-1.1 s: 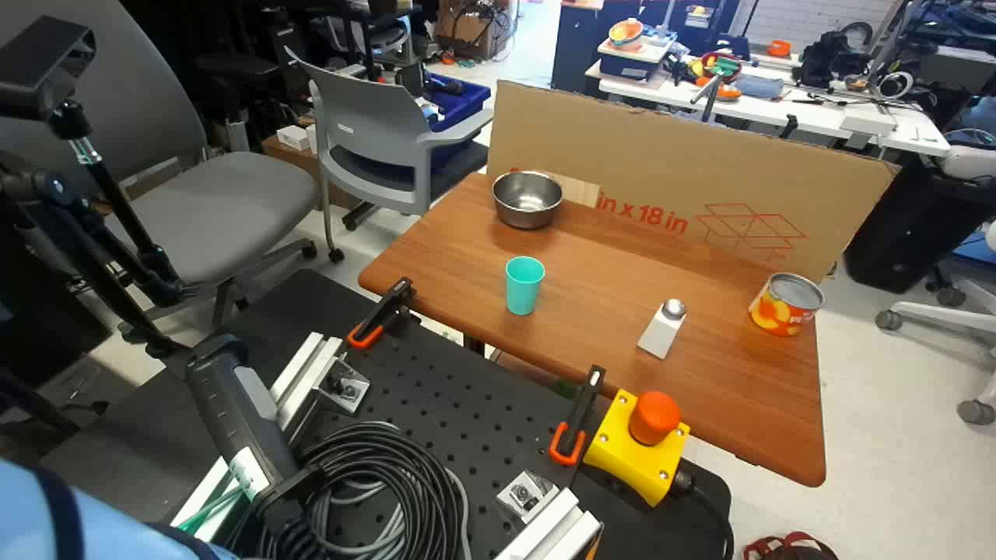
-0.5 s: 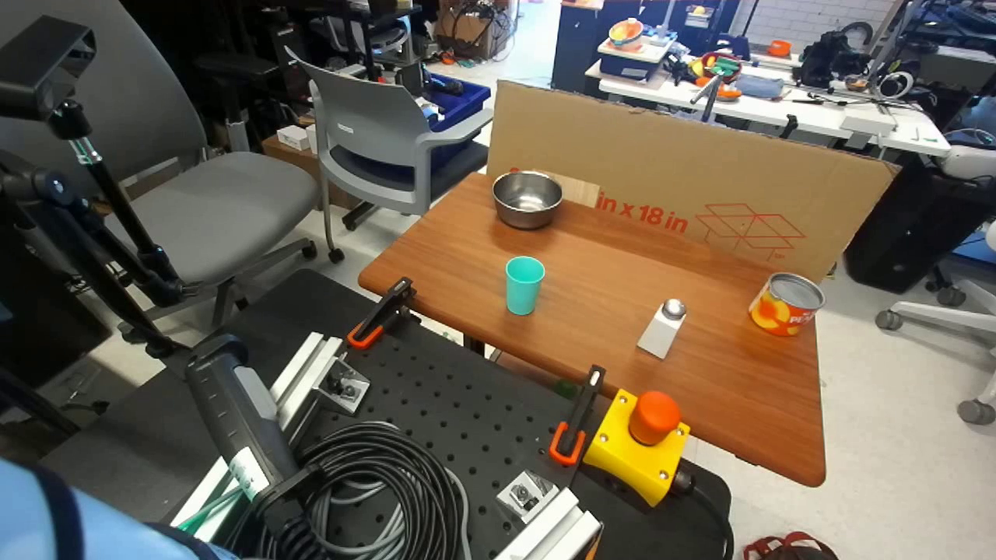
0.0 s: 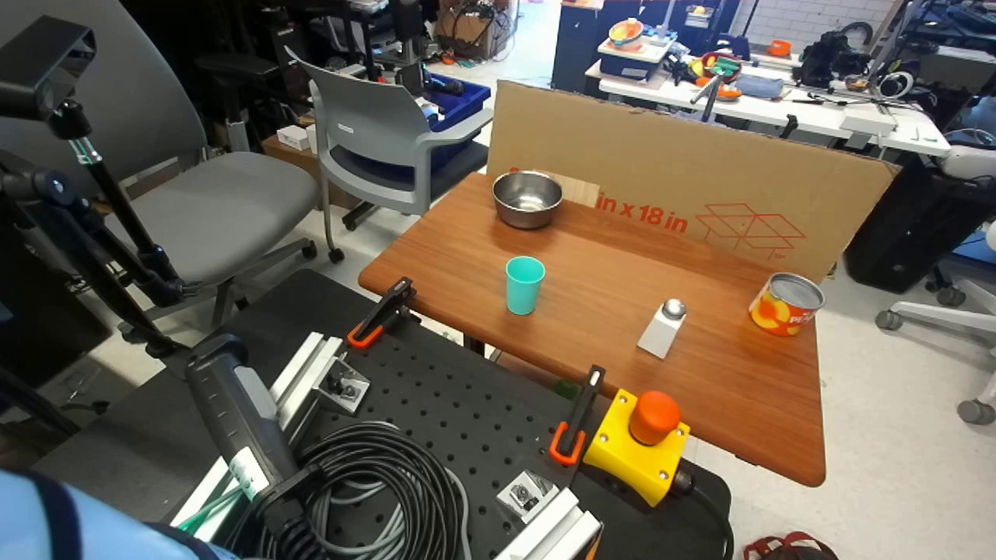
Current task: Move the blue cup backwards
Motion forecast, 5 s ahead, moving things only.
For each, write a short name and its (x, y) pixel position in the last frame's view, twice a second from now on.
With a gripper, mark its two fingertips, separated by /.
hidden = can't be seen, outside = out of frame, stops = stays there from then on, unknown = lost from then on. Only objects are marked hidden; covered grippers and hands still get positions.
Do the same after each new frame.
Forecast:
blue-green plastic cup: (524, 285) (524, 285) (524, 285) (524, 285) (524, 285) (522, 280) (514, 269) (557, 219) (599, 204) (642, 206) (663, 219)
gripper: (410, 34)/(329, 1) (493, 134)/(422, 103) (512, 205)/(451, 173) (522, 246)/(466, 214) (524, 270)/(470, 242) (517, 282)/(479, 263) (504, 273)/(495, 269) (529, 221)/(527, 219) (628, 186)/(626, 184) (651, 192)/(649, 190) (651, 224)/(649, 222)

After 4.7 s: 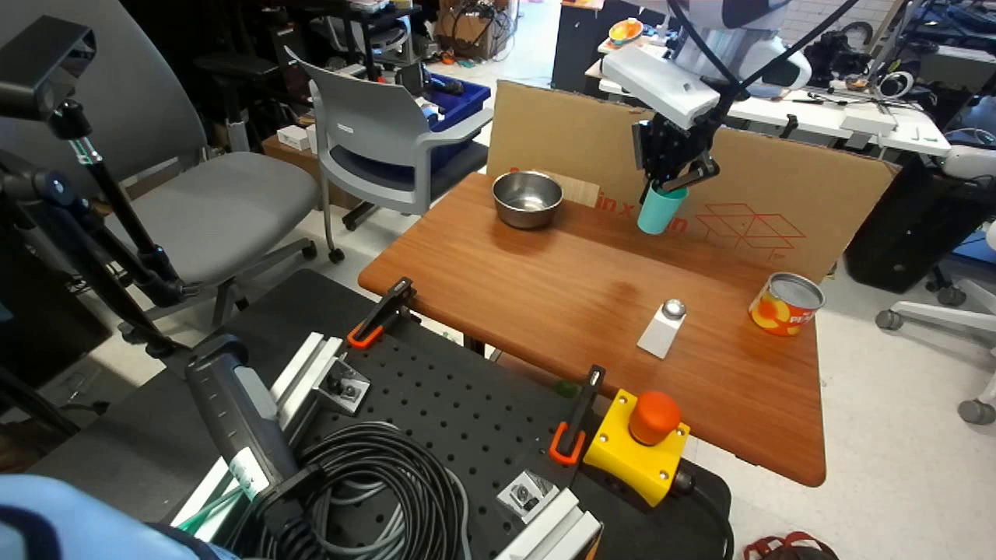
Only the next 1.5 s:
blue-green plastic cup: (661, 207) (664, 229) (665, 239) (665, 238)
gripper: (649, 206)/(647, 205) (651, 236)/(650, 235) (656, 241)/(649, 235) (663, 215)/(634, 191)

